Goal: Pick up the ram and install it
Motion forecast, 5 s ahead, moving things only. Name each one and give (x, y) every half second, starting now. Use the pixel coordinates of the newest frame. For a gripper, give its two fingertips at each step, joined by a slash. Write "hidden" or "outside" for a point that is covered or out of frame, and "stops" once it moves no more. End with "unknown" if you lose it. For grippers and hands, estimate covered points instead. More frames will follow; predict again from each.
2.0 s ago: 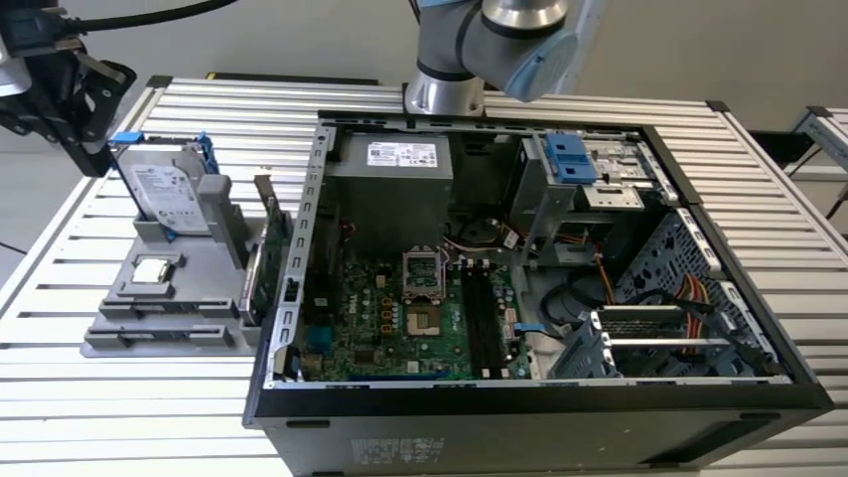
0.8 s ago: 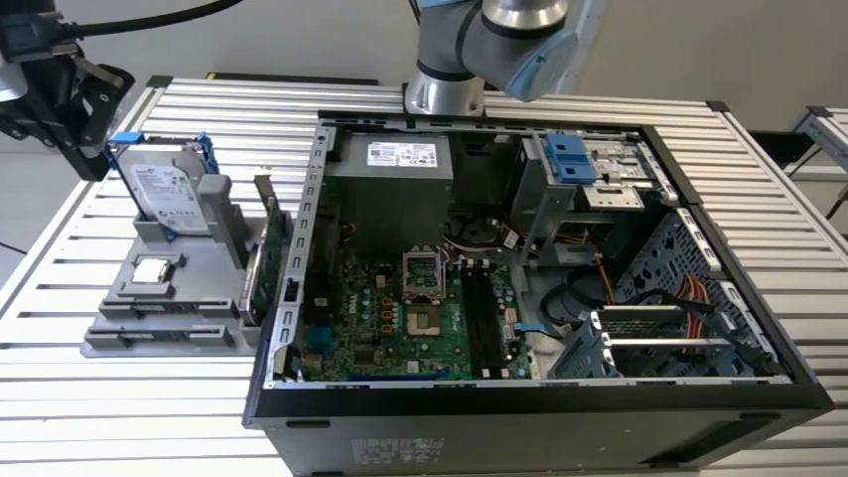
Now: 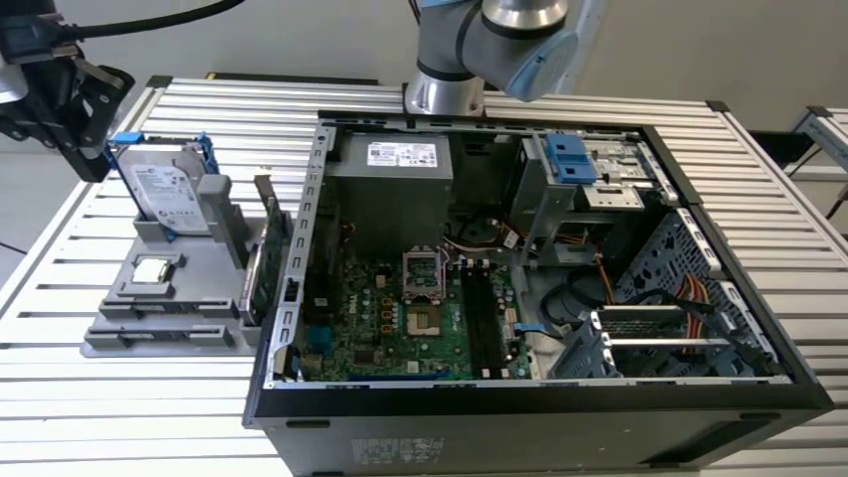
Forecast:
gripper: (97, 174)/(97, 174) (99, 175)/(99, 175) (104, 176)/(104, 176) (108, 178)/(108, 178) (107, 181)/(107, 181) (105, 184)/(105, 184) (101, 192)/(101, 192) (96, 199)/(96, 199) (94, 204)/(94, 204) stops

